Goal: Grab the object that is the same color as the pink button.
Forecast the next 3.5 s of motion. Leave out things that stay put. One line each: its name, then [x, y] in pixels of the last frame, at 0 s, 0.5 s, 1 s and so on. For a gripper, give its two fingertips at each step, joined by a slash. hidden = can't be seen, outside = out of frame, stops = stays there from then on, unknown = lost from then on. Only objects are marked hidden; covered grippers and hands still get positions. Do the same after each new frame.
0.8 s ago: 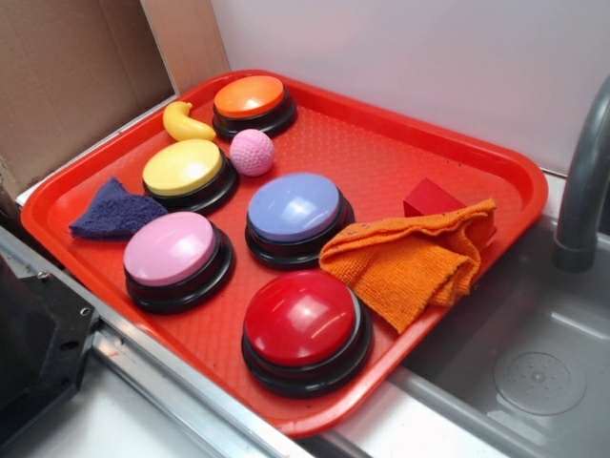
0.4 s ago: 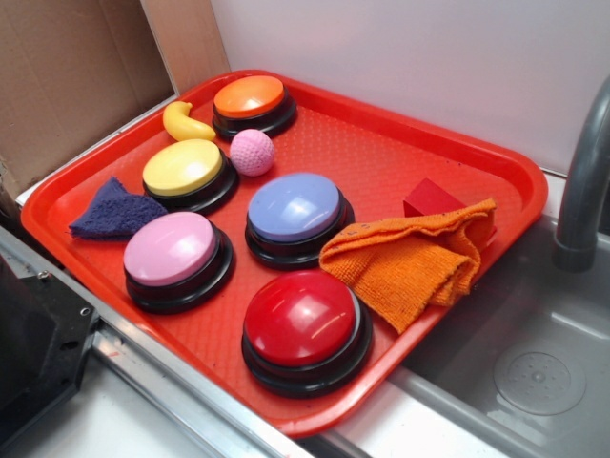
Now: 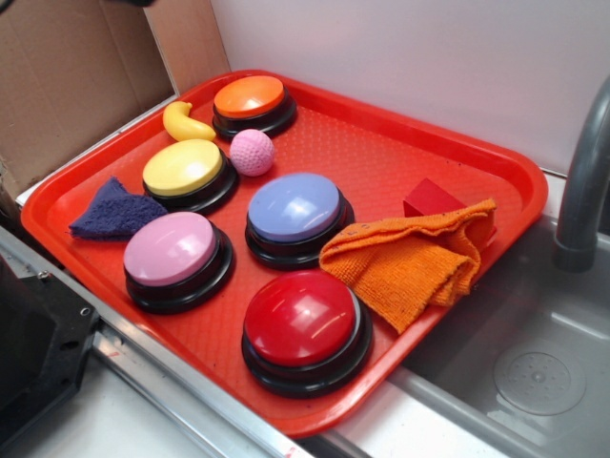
pink golf ball: [252, 153] [252, 153] [252, 153] [252, 153] [254, 154] [257, 156] [254, 146] [250, 119]
robot's right gripper: outside/[146, 1] [221, 36]/[283, 47] [257, 80]/[318, 95] [256, 98]/[315, 119] [240, 120]/[295, 144] [237, 140]/[289, 165] [244, 148]/[278, 164] [246, 121]/[278, 133]

